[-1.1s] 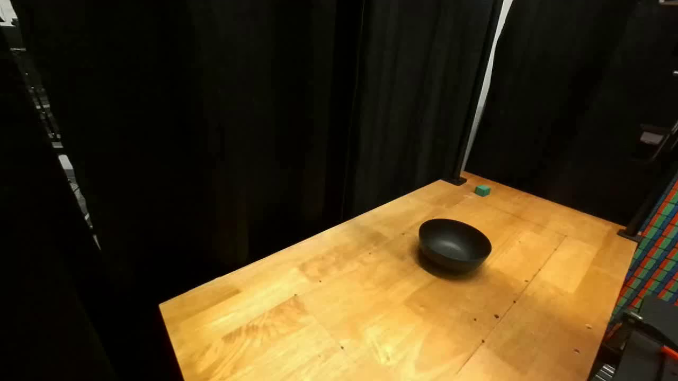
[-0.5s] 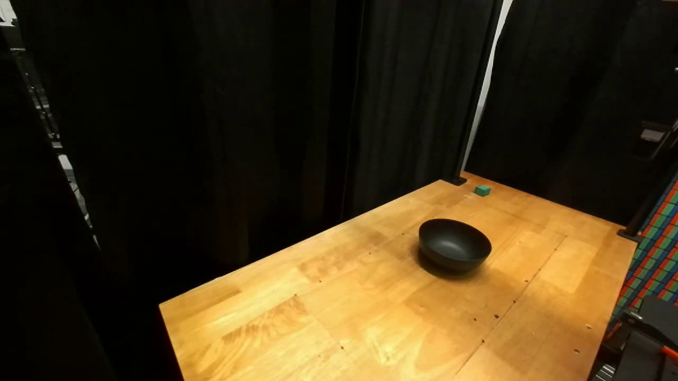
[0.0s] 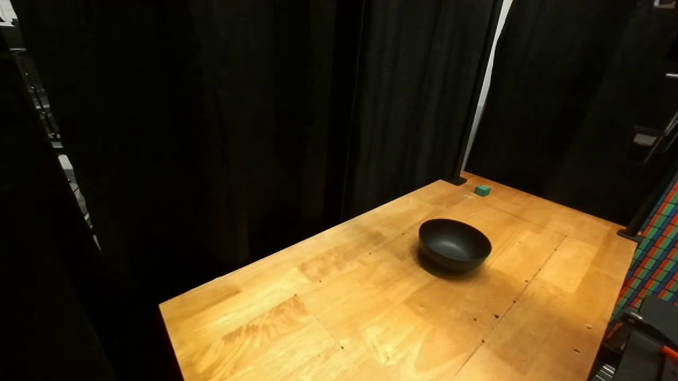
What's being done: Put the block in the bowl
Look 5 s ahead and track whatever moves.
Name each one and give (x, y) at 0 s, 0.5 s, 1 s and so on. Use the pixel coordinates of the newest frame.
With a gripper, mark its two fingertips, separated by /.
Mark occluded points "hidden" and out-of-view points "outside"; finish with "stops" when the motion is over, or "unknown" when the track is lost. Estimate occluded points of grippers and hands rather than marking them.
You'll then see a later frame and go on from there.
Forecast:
gripper: (652, 149)/(631, 161) (570, 165)/(535, 169) (517, 168)/(480, 166) (499, 163)/(467, 158) (493, 157)/(469, 148) (508, 156)/(489, 146) (507, 156)/(489, 147) (500, 179)/(481, 169) (494, 192)/(476, 180) (491, 198)/(479, 190) (490, 188)/(482, 183)

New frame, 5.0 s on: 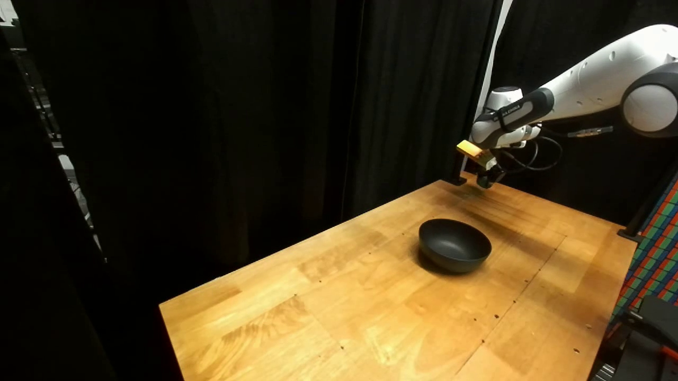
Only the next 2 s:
green block: (483, 182) (478, 167) (477, 178) (487, 202) (463, 238)
gripper: (490, 188)/(482, 183) (487, 172)/(476, 169) (485, 185)/(471, 183) (498, 209)/(481, 208) (479, 230)/(459, 225)

